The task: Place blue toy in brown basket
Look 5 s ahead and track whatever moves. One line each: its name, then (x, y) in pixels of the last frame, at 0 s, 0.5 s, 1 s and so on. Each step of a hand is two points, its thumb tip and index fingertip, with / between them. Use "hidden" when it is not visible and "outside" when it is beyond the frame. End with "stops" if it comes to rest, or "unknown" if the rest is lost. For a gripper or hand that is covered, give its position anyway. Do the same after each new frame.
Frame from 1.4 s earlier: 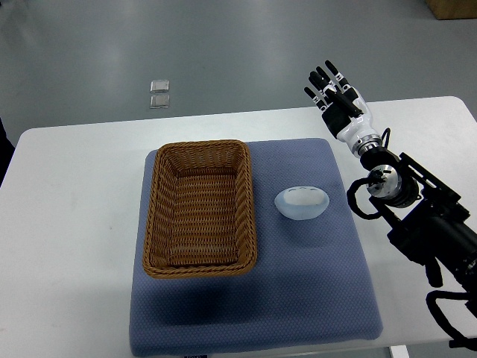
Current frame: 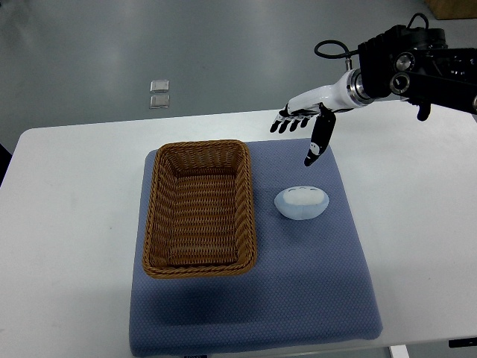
light blue plush toy: (302, 203) (302, 203) (302, 203) (301, 203) (306, 202) (286, 170) (229, 151) (205, 176) (214, 190) (211, 195) (209, 198)
black and white robot hand: (307, 164)/(272, 131) (307, 188)/(275, 153) (309, 206)/(280, 171) (310, 215)/(284, 183) (311, 212)/(293, 186) (289, 175)/(275, 150) (232, 156)/(218, 131) (206, 181)/(192, 158) (214, 196)/(202, 173) (216, 201)/(198, 176) (196, 186)/(173, 153)

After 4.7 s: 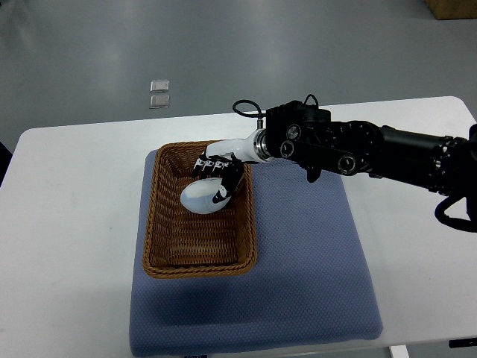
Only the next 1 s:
black and white robot hand: (215, 201)/(194, 175) (184, 177)/(159, 138) (221, 72)/(219, 38)

